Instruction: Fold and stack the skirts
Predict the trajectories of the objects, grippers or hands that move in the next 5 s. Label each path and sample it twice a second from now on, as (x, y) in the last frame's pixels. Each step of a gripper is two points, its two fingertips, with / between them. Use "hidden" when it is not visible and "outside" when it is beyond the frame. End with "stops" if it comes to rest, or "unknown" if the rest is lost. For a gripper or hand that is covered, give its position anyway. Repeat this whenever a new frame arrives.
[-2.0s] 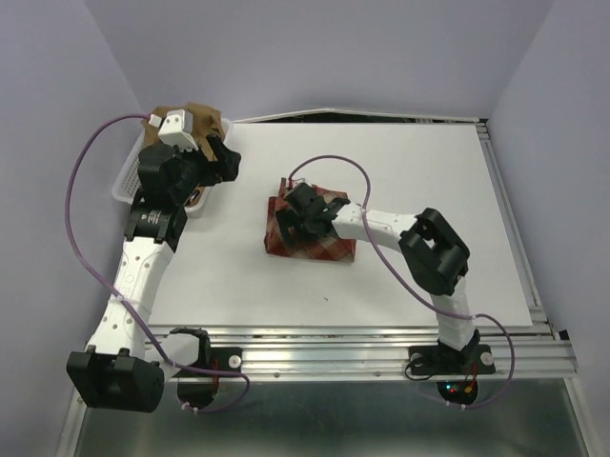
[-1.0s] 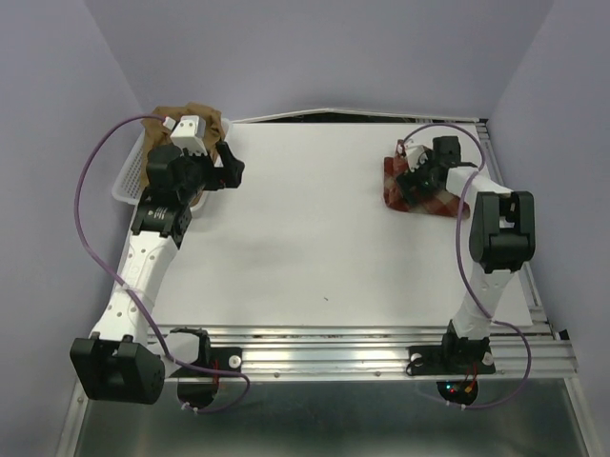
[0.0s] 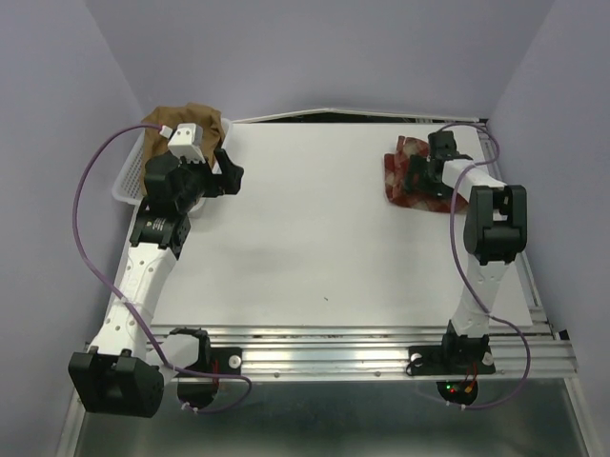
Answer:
red plaid skirt: (426, 178) (430, 163) (435, 148) stops
robot's left gripper: (211, 168)/(242, 169) (211, 174)/(242, 175) (181, 127)/(217, 128) (163, 183)/(193, 187) (169, 193)/(196, 197) (170, 166)/(185, 167) (183, 171)/(183, 171) (144, 91)/(146, 91) (170, 187)/(195, 195) (170, 182)/(188, 189) (155, 104)/(155, 104)
robot's right gripper: (413, 191)/(441, 196) (424, 161)/(451, 163) (427, 115)/(458, 113) (356, 155)/(376, 142) (356, 177)/(376, 167) (357, 181)/(377, 171) (358, 183)/(378, 173) (358, 183)/(378, 173) (359, 188)/(379, 178) stops

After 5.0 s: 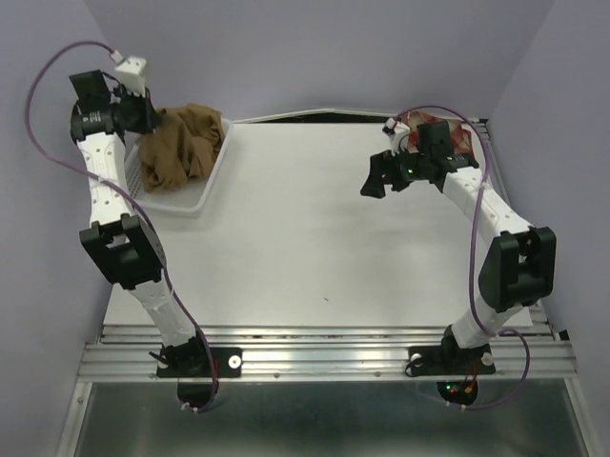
brown pleated skirt: (180, 146) (209, 103) (322, 262) (331, 250) (337, 244) (338, 244) (350, 255) (354, 261) stops
robot's left gripper: (159, 116)/(159, 116) (207, 4)/(207, 4) (301, 147)/(301, 147) (344, 158)/(344, 158) (354, 145)/(354, 145) (355, 150)/(355, 150) (292, 162)/(309, 182) (320, 173)/(334, 183) (347, 191)/(360, 196) (346, 194)/(361, 198) (354, 199)/(362, 199)
robot's right gripper: (361, 191)/(381, 181) (364, 181)/(386, 171) (399, 164)/(423, 154) (377, 167)/(393, 162) (341, 171)/(356, 166) (350, 166)/(350, 166) (400, 227)/(400, 227) (414, 261)/(414, 261) (416, 261)/(416, 261) stops

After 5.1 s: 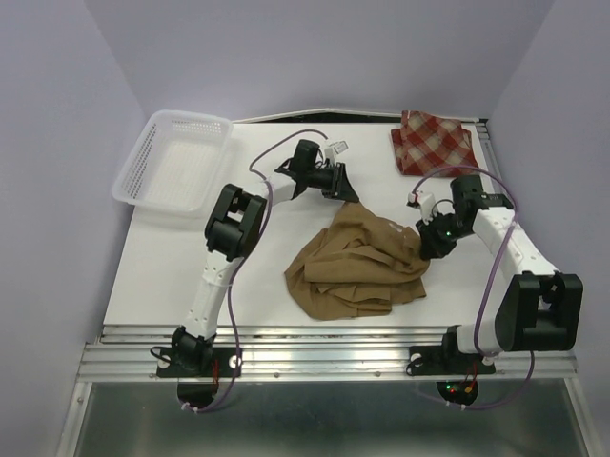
brown pleated skirt: (357, 263) (354, 222) (336, 157) (341, 220) (340, 191) (335, 170) (318, 224) (318, 224) (318, 223) (316, 221) (319, 226)
robot's left gripper: (357, 199)/(359, 199) (315, 135)/(315, 135) (273, 134)/(273, 134) (269, 147)/(269, 147) (280, 94)/(280, 94) (255, 178)/(268, 196) (232, 187)/(250, 217) (231, 225)/(241, 254) (232, 228)/(237, 259) (268, 248)/(252, 273) (277, 272)/(259, 289)
robot's right gripper: (422, 256)/(422, 256) (431, 169)/(431, 168) (426, 150)/(426, 150) (422, 161)/(422, 160) (412, 112)/(412, 112) (410, 186)/(416, 163) (409, 205)/(416, 175) (342, 266)/(348, 245) (333, 242)/(338, 231) (335, 241)/(335, 241) (360, 281)/(360, 281)

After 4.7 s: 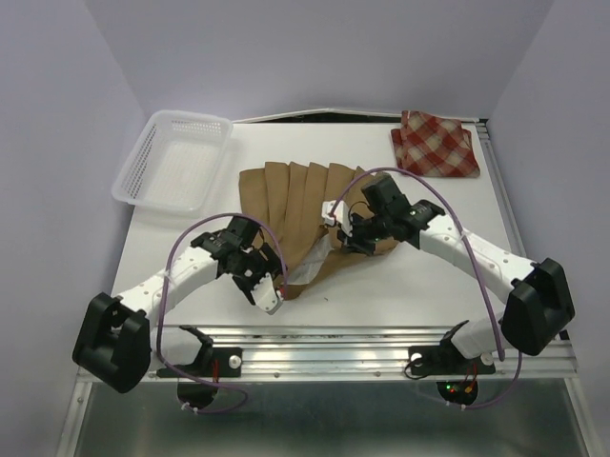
brown pleated skirt: (315, 223) (321, 228) (324, 232) (325, 234) (326, 236) (331, 226) (334, 209) (328, 184) (318, 124) (318, 179) (321, 208)
robot's left gripper: (278, 262)/(261, 281) (276, 278)/(263, 289) (272, 284)/(272, 284) (276, 264)/(256, 287) (291, 290)/(273, 301) (281, 259)/(281, 259) (251, 170)/(251, 170) (266, 113)/(266, 113) (260, 66)/(260, 66) (273, 198)/(273, 198) (263, 247)/(259, 280)
robot's right gripper: (341, 251)/(341, 251) (365, 287)/(365, 287) (372, 290)/(372, 290) (377, 294)/(377, 294) (378, 297)/(378, 297) (392, 273)/(392, 273) (409, 164)/(409, 164) (399, 106)/(399, 106) (404, 59)/(404, 59) (387, 198)/(387, 198) (406, 273)/(404, 244)

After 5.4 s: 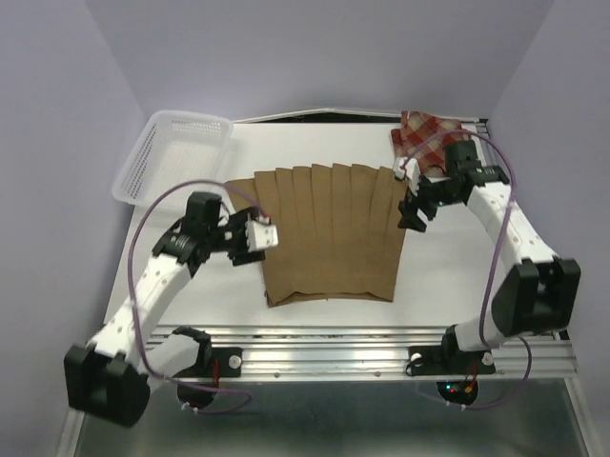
brown pleated skirt: (324, 229) (324, 231) (325, 232) (317, 247) (314, 246) (314, 246) (317, 247) (312, 252) (312, 255) (312, 257) (311, 261)
robot's left gripper: (259, 225)/(263, 251) (255, 203)/(267, 212) (259, 209)/(271, 215) (279, 167)/(295, 177) (254, 160)/(273, 172) (263, 214)/(274, 220) (298, 181)/(309, 188) (288, 163)/(304, 176) (270, 158)/(285, 172) (259, 182)/(275, 192) (250, 165)/(265, 176)
robot's right gripper: (397, 226)/(404, 204) (373, 231)/(383, 221) (370, 251)/(375, 245) (340, 294)/(345, 285) (358, 221)/(365, 211) (368, 243)/(372, 236) (369, 277)/(371, 272) (346, 253)/(348, 244) (340, 173)/(346, 165) (348, 202)/(351, 198) (363, 236)/(364, 233)

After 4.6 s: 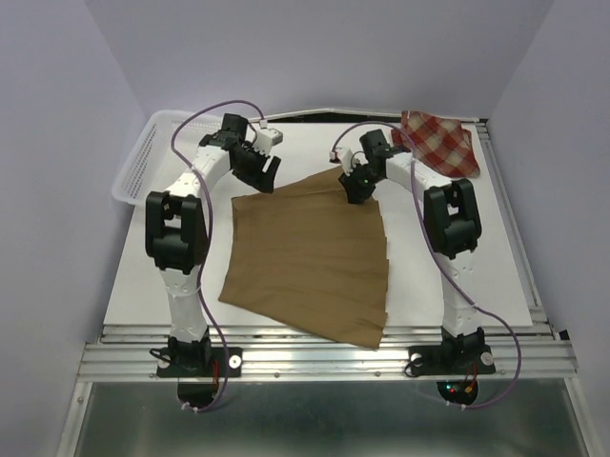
brown pleated skirt: (312, 257) (311, 262) (311, 264) (311, 262) (311, 261) (311, 260) (311, 260) (311, 259) (312, 249) (309, 222) (299, 211)
robot's left gripper: (256, 181)/(273, 191) (250, 168)/(264, 180) (250, 202)/(254, 206) (250, 204)/(250, 204) (247, 201)/(247, 201) (241, 186)/(249, 195) (246, 160)/(254, 174) (253, 189)/(258, 199) (259, 192)/(259, 192) (247, 146)/(247, 146) (235, 166)/(235, 166)
robot's right gripper: (350, 205)/(353, 201) (363, 238)/(364, 235) (360, 231)/(363, 225) (353, 179)/(365, 160) (356, 196)/(366, 176) (360, 197)/(360, 197) (361, 195)/(361, 195) (361, 193)/(361, 193) (361, 168)/(361, 168) (364, 145)/(364, 145) (358, 156)/(358, 156)

